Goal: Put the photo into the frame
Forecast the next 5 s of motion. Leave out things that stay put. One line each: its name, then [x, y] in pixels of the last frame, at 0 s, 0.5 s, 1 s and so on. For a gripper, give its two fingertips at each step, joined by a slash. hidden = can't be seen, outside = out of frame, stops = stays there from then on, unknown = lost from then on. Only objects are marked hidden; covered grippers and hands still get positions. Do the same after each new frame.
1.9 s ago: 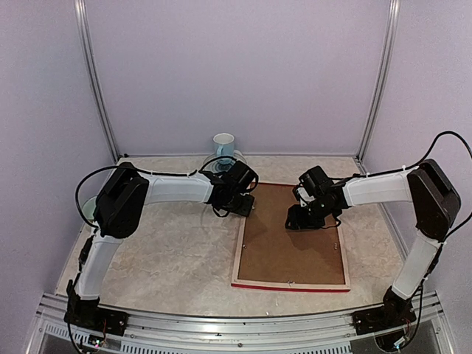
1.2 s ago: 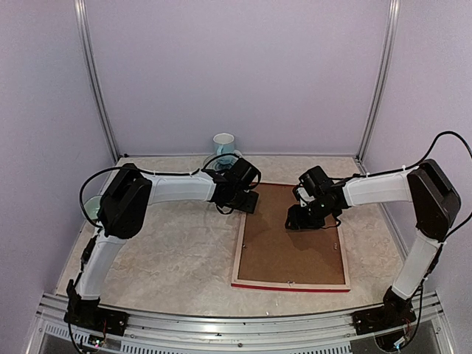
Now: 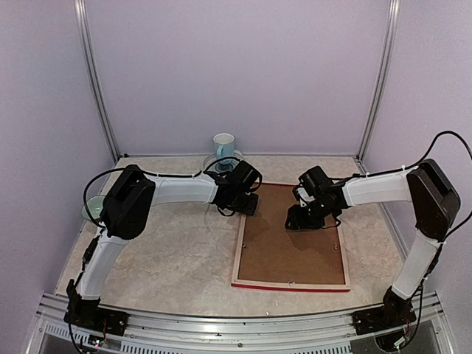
robot's left gripper: [242, 205]/[253, 208] [242, 206]/[252, 208] [242, 206]/[249, 208] [242, 206]/[247, 206] [235, 203]/[249, 206] [236, 203]/[250, 206] [239, 204]/[248, 206] [242, 205]/[247, 206] [235, 204]/[244, 206] [229, 198]/[247, 202] [219, 207]/[246, 213]
robot's right gripper: [287, 226]/[300, 226] [287, 226]/[300, 227] [287, 226]/[300, 227] [286, 226]/[299, 226] [286, 226]/[299, 226] [286, 226]/[299, 226] [286, 226]/[299, 226] [286, 226]/[299, 226] [286, 226]/[300, 226] [285, 226]/[302, 226] [290, 217]/[316, 217]

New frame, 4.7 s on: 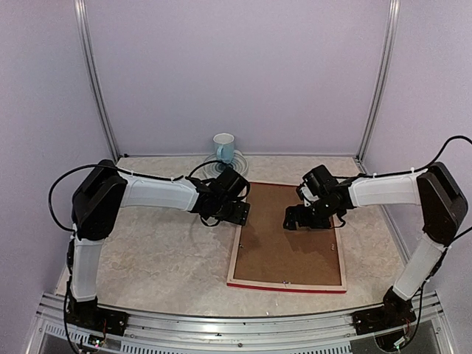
robot's left gripper: [223, 210]/[245, 215] [220, 204]/[247, 210] [222, 211]/[247, 217] [226, 222]/[248, 226] [224, 227]/[242, 230] [219, 228]/[236, 231] [219, 232]/[236, 235] stops
robot's right gripper: [285, 226]/[309, 225] [297, 209]/[323, 209] [325, 191]/[351, 193] [320, 214]/[345, 215] [319, 232]/[343, 235] [309, 228]/[332, 232] [307, 223]/[330, 227] [315, 231]/[337, 234] [323, 240]/[336, 242] stops

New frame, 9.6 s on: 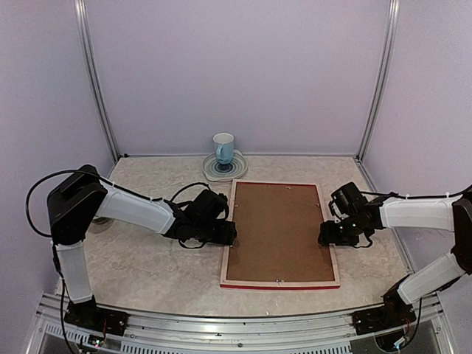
robot's right gripper: [319, 240]/[336, 241] [321, 240]/[333, 240] [326, 240]/[332, 240] [322, 235]/[335, 235] [321, 223]/[336, 223] [320, 209]/[338, 211] [318, 200]/[335, 202] [316, 202]/[332, 204] [316, 199]/[331, 201] [316, 199]/[329, 201] [316, 201]/[327, 203]

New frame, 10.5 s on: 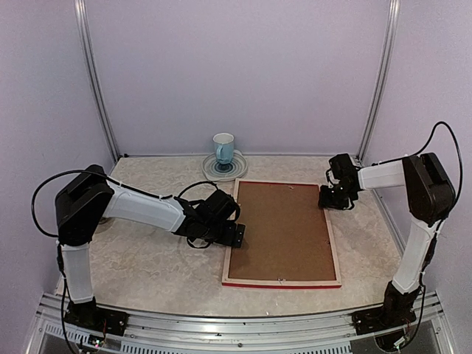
robot's left gripper: [215, 232]/[242, 237] [215, 232]/[242, 237] [215, 232]/[242, 237] [215, 232]/[242, 237] [215, 232]/[242, 237] [215, 232]/[242, 237] [215, 232]/[242, 237] [218, 234]/[246, 241] [216, 238]/[245, 251] [199, 256]/[227, 270] [204, 254]/[233, 267]
robot's right gripper: [320, 204]/[328, 205] [322, 205]/[329, 206] [323, 205]/[327, 206] [322, 205]/[329, 206] [319, 203]/[331, 204] [322, 203]/[327, 203] [317, 202]/[335, 203] [314, 185]/[334, 187] [308, 175]/[328, 174] [311, 188]/[331, 185] [312, 188]/[332, 185]

